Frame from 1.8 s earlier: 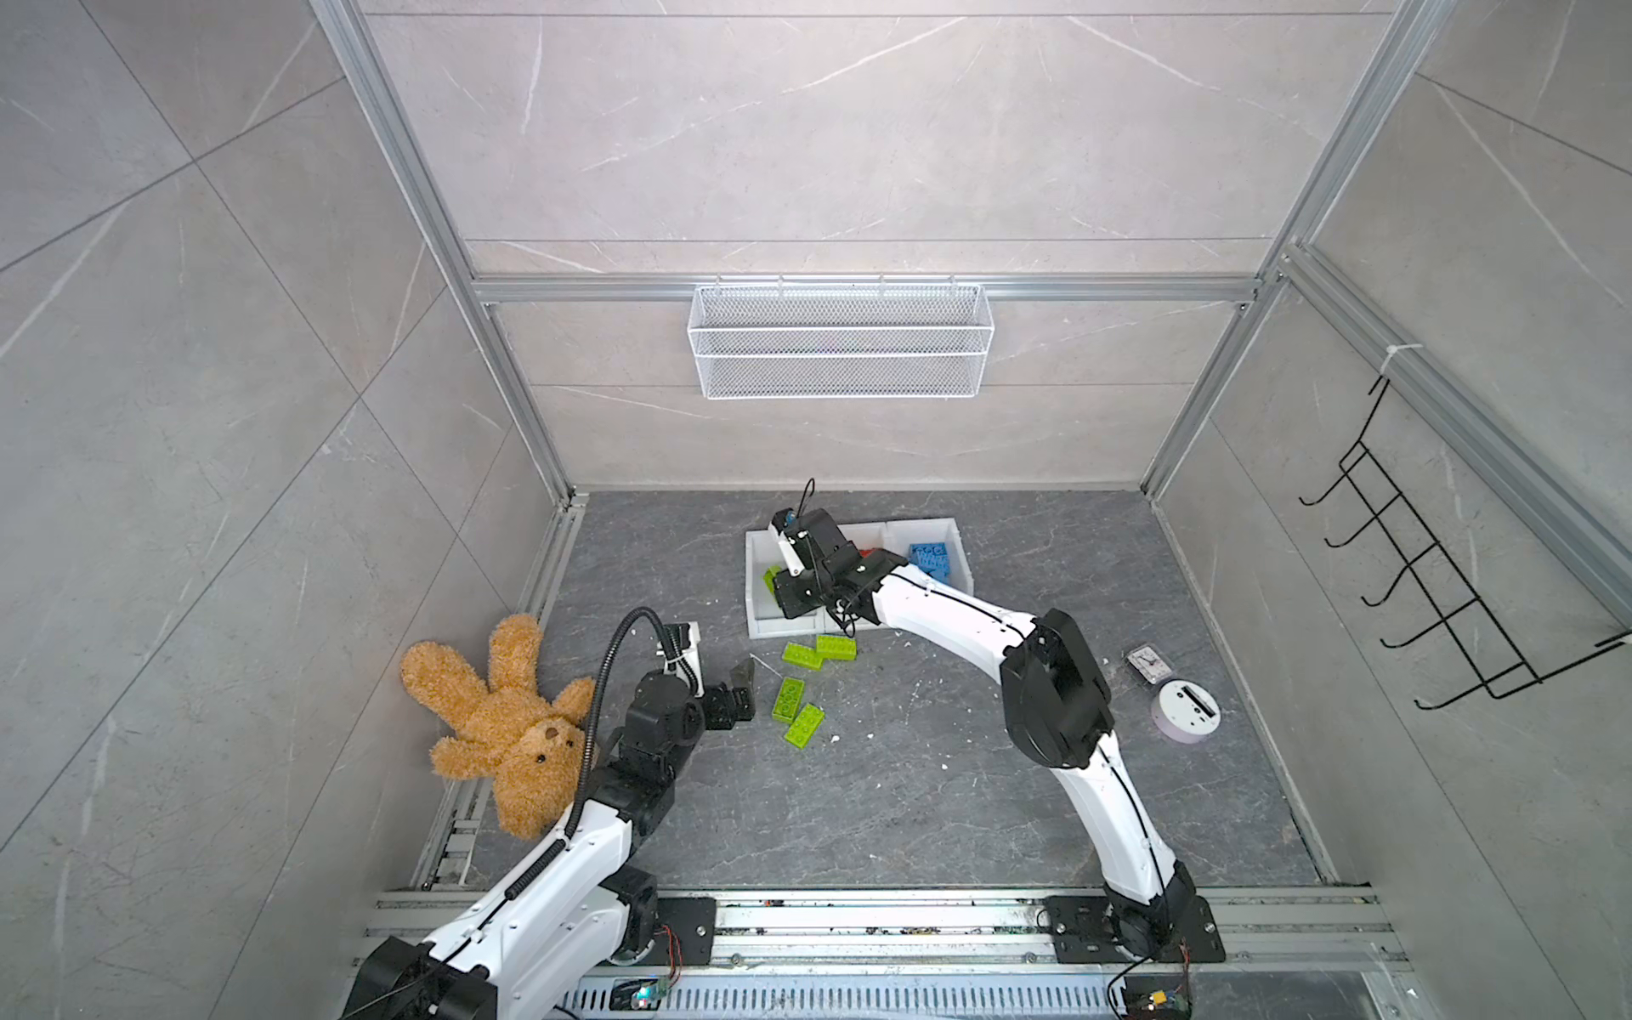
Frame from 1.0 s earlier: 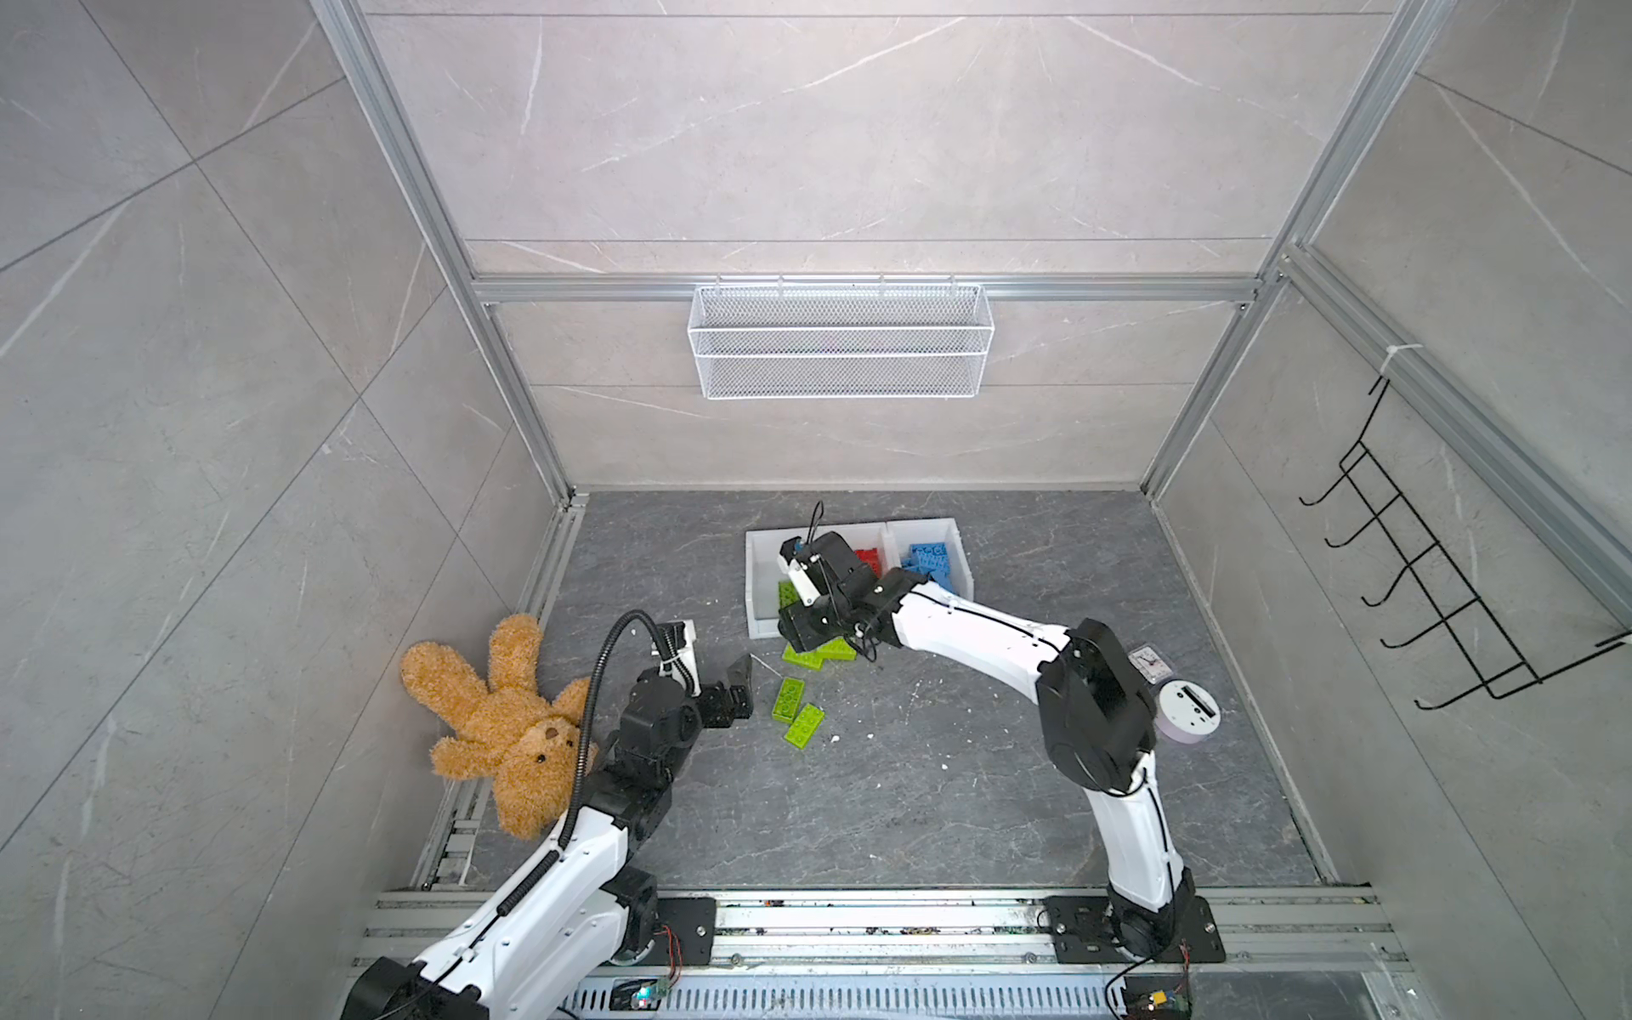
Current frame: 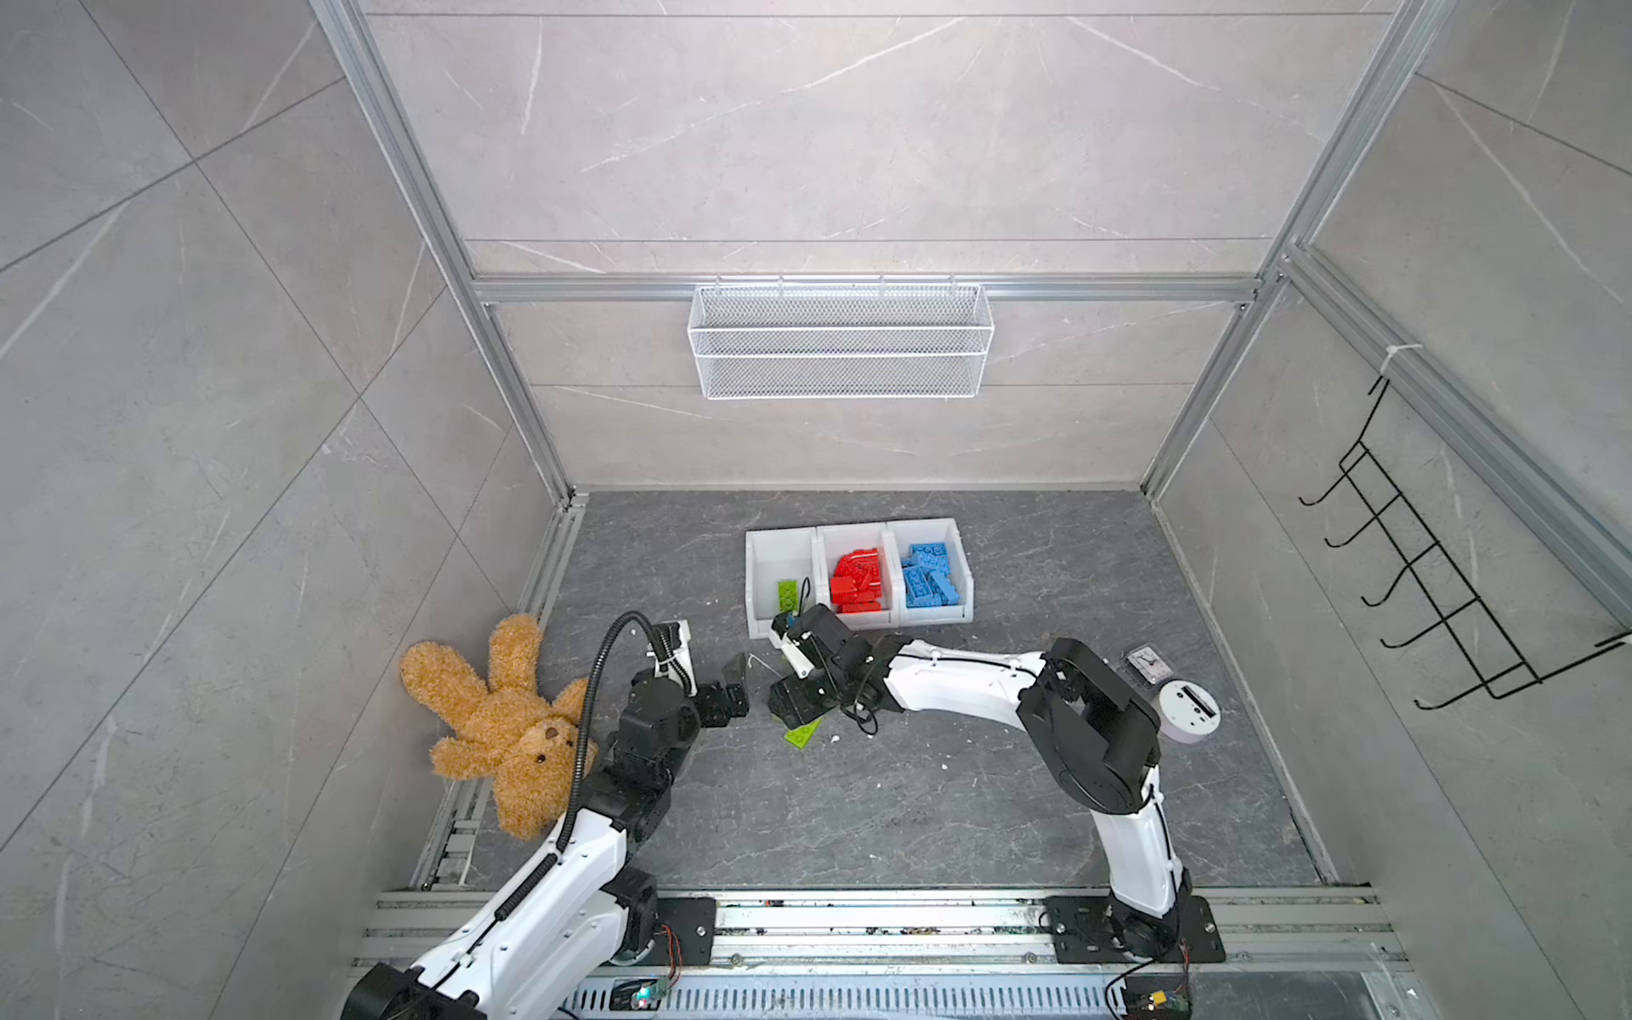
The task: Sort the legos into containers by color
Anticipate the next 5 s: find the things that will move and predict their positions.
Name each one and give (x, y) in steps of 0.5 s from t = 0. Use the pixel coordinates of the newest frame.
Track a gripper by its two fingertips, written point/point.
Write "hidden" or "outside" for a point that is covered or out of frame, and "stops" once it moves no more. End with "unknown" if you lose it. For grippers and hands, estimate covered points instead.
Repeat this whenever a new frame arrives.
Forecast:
green lego brick: hidden hidden hidden hidden (775, 566) (771, 580) hidden (768, 602) stops
right gripper: (783, 717)/(775, 688) (779, 719)/(774, 690) (775, 722)/(773, 691) (774, 669)/(772, 643) (773, 598)/(770, 577) (769, 594)/(764, 570) (766, 611)/(758, 583) (817, 664)/(807, 634) stops

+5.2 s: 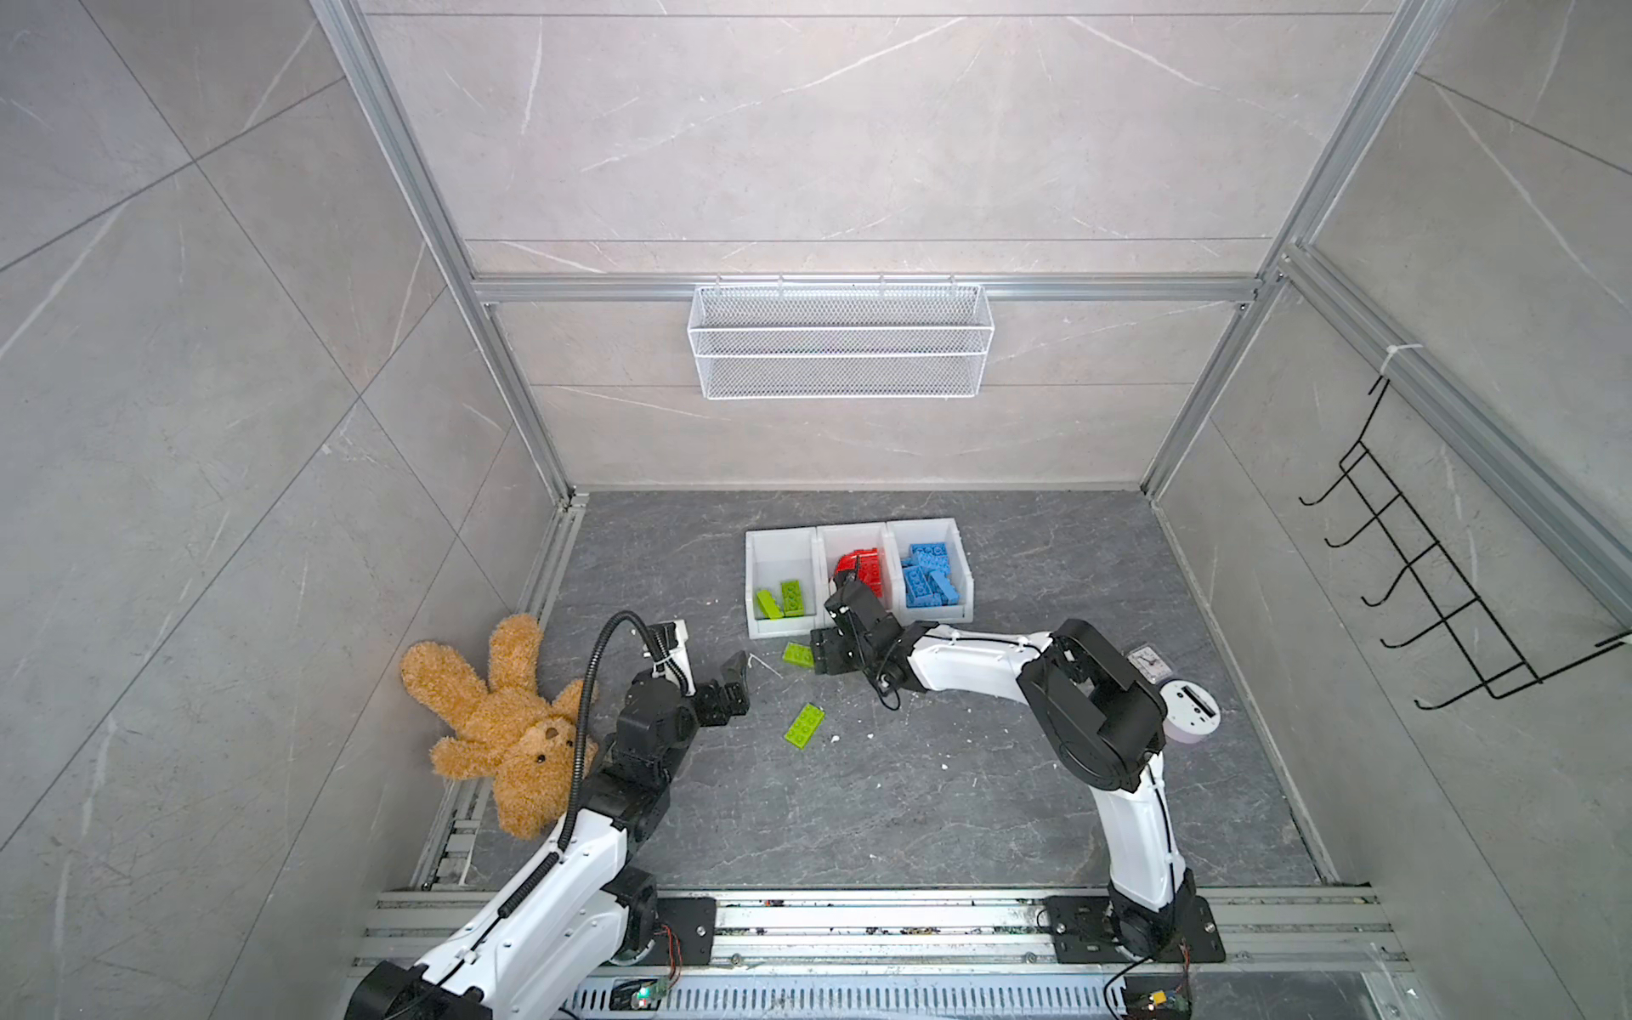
right gripper: (821, 663)/(819, 637) (823, 666)/(819, 641) (806, 653)/(800, 628) (762, 614)/(755, 591) (763, 602)/(755, 576) (766, 606)/(758, 575) (770, 612)/(762, 584) (801, 710)/(782, 682) (813, 757)/(792, 730) stops

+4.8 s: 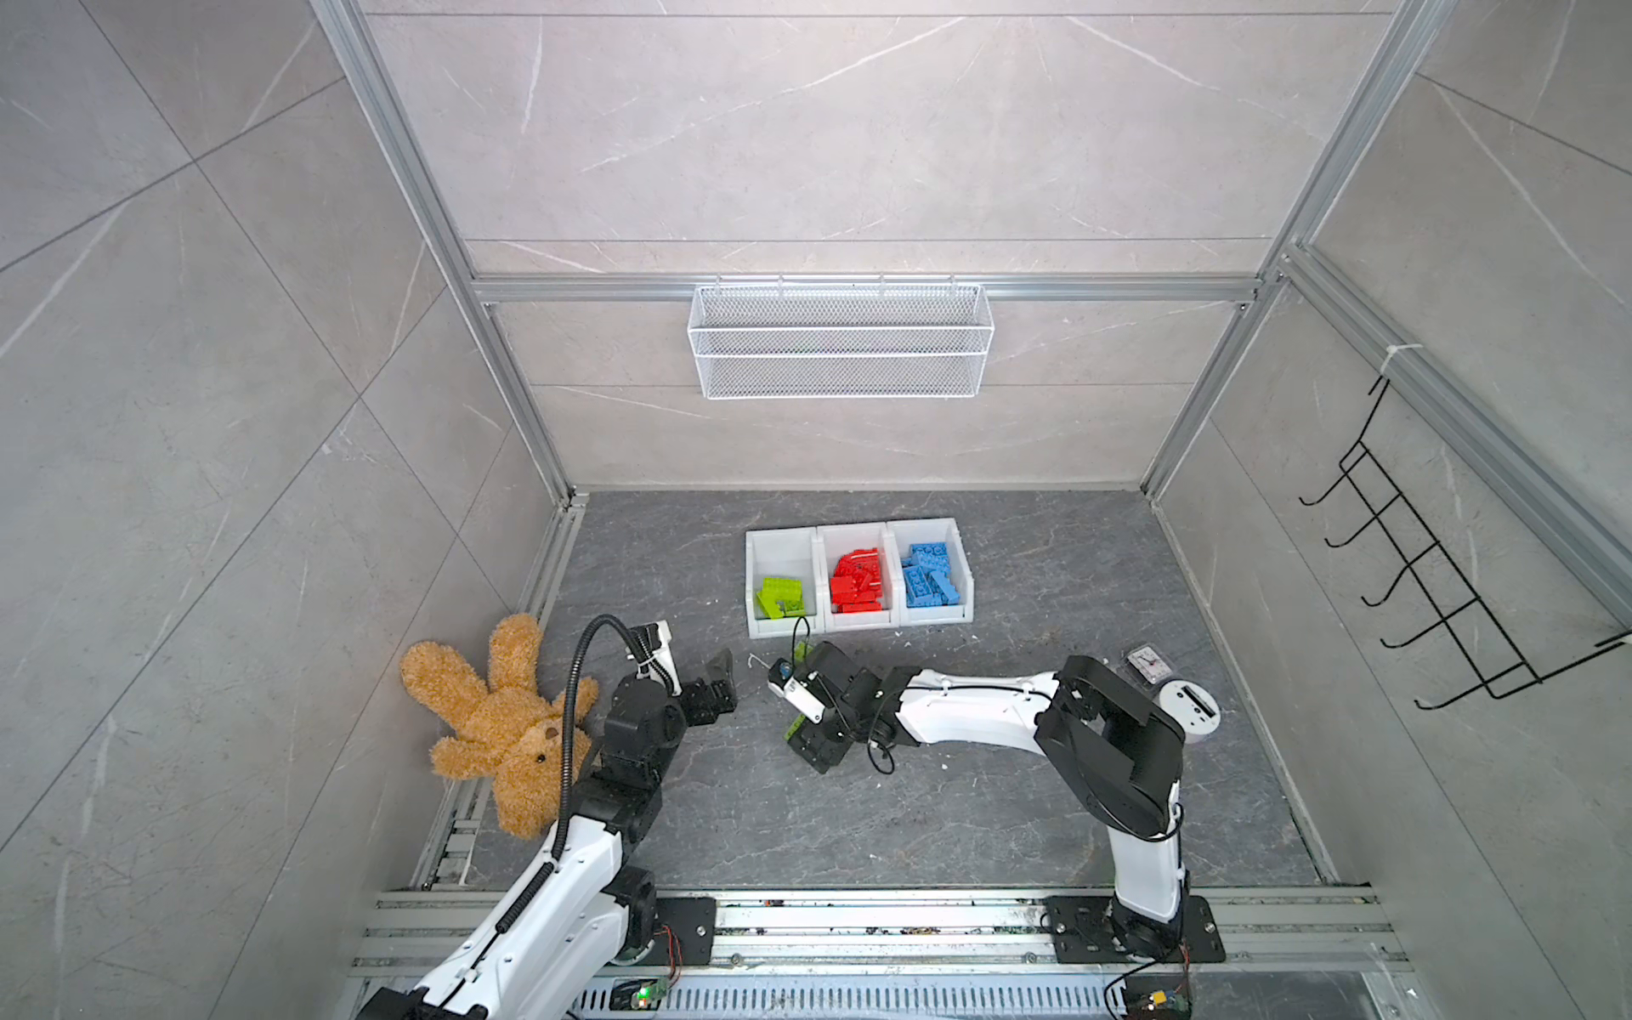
green lego brick: (803, 724) (800, 719) (787, 686) (770, 615) (770, 576) hidden (791, 579) stops
right gripper: (813, 747)/(793, 724) (810, 742)/(791, 719) (797, 707)/(779, 685) (779, 632)/(762, 612) (778, 596)/(762, 574) (778, 601)/(760, 576) (795, 630)/(777, 603) (811, 665)/(794, 639) (823, 693)/(806, 667) (820, 688)/(805, 662) (811, 685)/(799, 660)

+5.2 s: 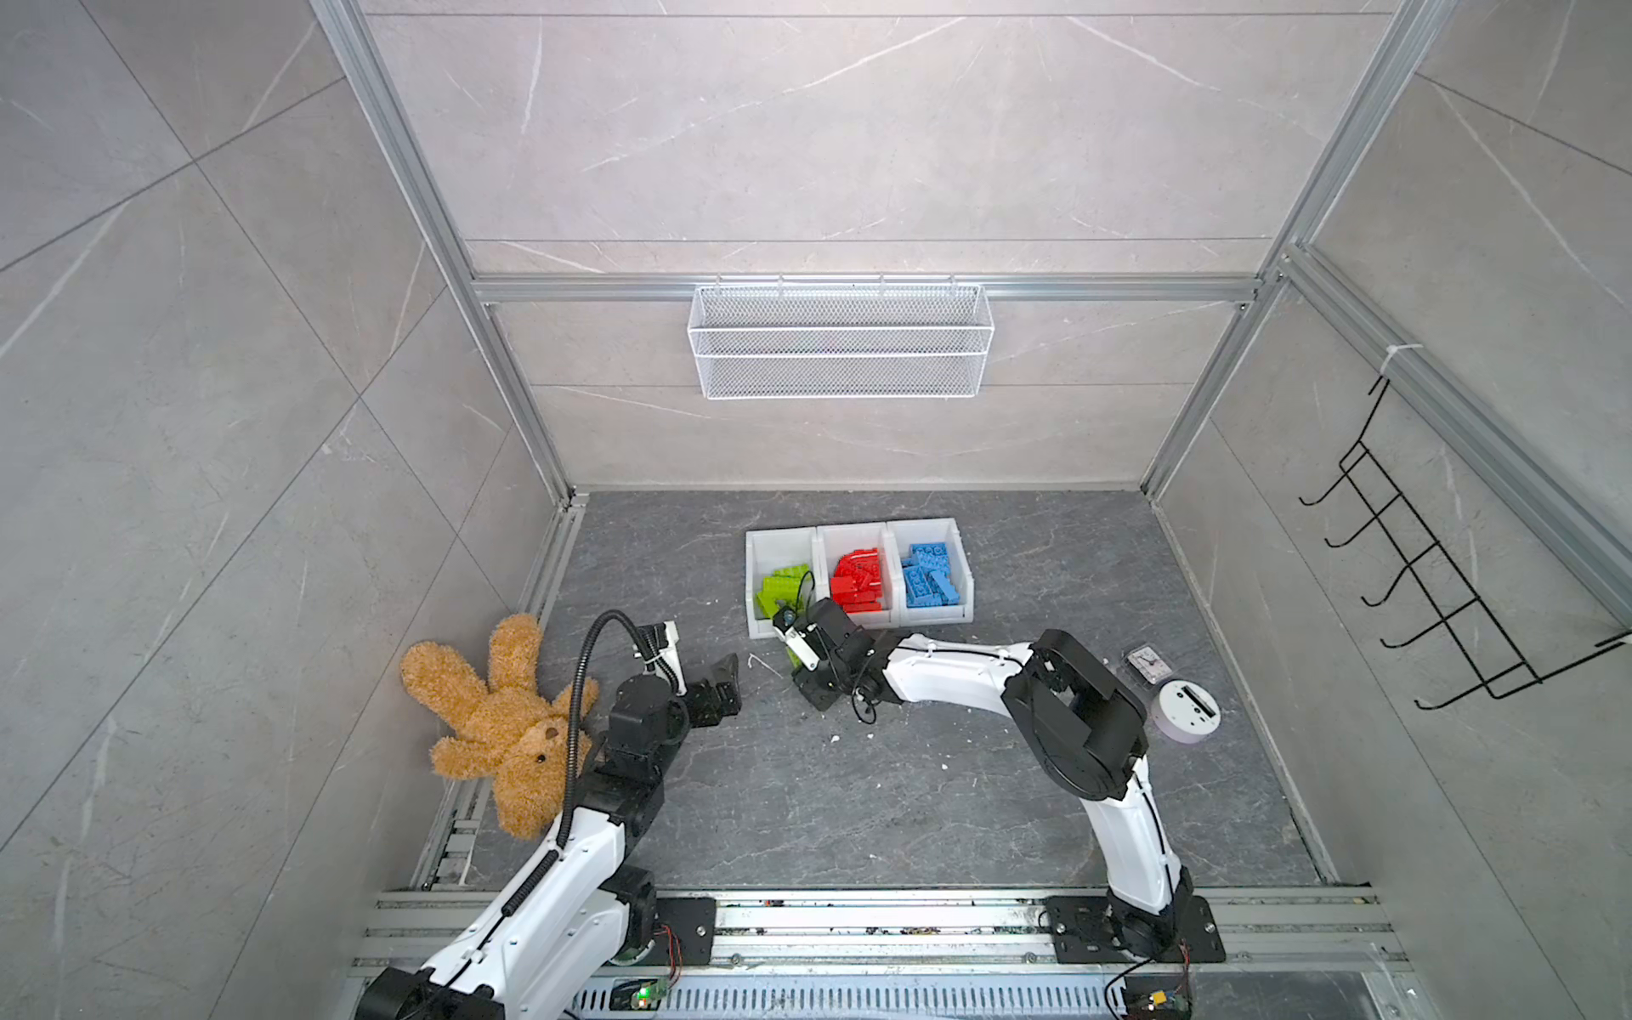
green lego brick: (803, 660) (803, 662) (801, 665) (801, 648) (772, 554) (770, 566) (775, 589) stops
left gripper: (734, 655)/(739, 701) (734, 655)/(739, 701) (734, 655)/(739, 701) (734, 655)/(739, 701) (731, 653)/(737, 701) (724, 653)/(732, 701) (721, 652)/(730, 700) (680, 643)/(697, 686) (662, 646)/(677, 682) (675, 645)/(686, 681) (674, 638)/(686, 676)
right gripper: (806, 683)/(796, 660) (804, 681)/(794, 661) (806, 683)/(796, 662) (809, 669)/(796, 646) (778, 575)/(768, 554) (778, 586)/(768, 566) (790, 605)/(780, 578) (931, 633)/(925, 592) (1024, 677)/(1038, 634) (1040, 663)/(1056, 620) (1034, 663)/(1044, 620)

